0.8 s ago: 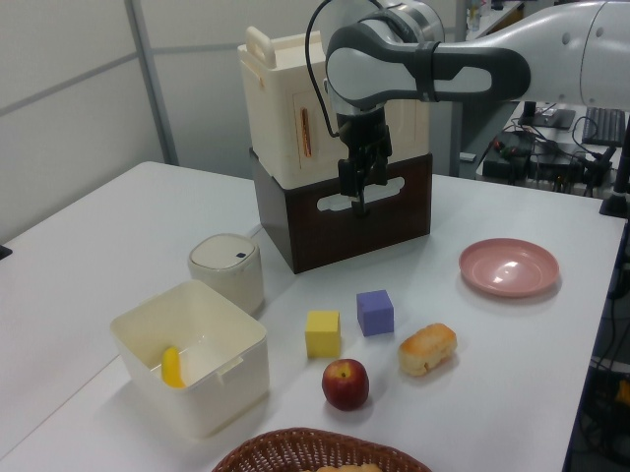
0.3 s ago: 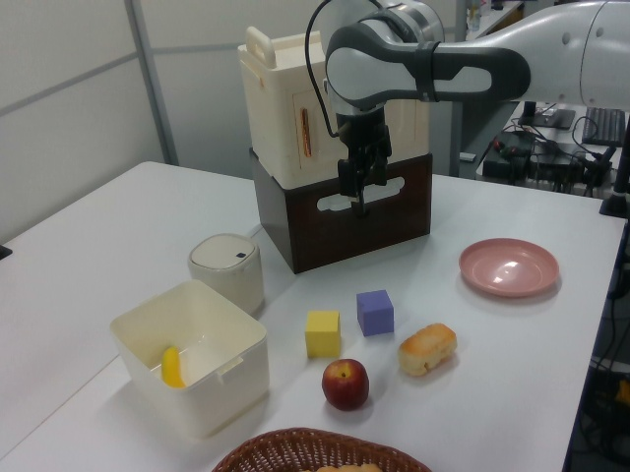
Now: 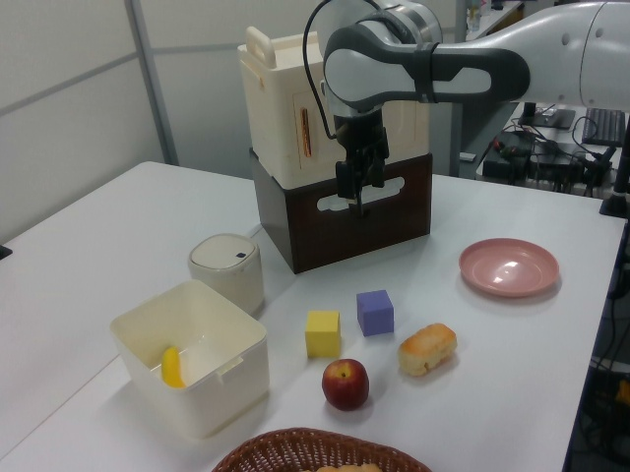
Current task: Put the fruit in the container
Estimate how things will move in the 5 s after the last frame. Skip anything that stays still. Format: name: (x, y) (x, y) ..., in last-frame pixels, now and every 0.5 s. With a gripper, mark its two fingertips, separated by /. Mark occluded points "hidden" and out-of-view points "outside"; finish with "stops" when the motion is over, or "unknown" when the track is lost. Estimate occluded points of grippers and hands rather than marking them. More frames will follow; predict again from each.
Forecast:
red apple: (345, 384) (345, 384) (345, 384) (345, 384) (345, 384) (346, 382) (330, 344) (304, 303) (218, 264) (187, 385) (184, 397)
gripper: (379, 187)/(358, 213) (378, 210)/(360, 236) (369, 259)/(353, 289) (361, 320)/(345, 356) (363, 352)/(348, 391) (356, 358)/(343, 390) (350, 347)/(337, 377) (326, 279)/(307, 305) (245, 253)/(210, 269) (238, 277)/(194, 298) (325, 243)/(300, 275)

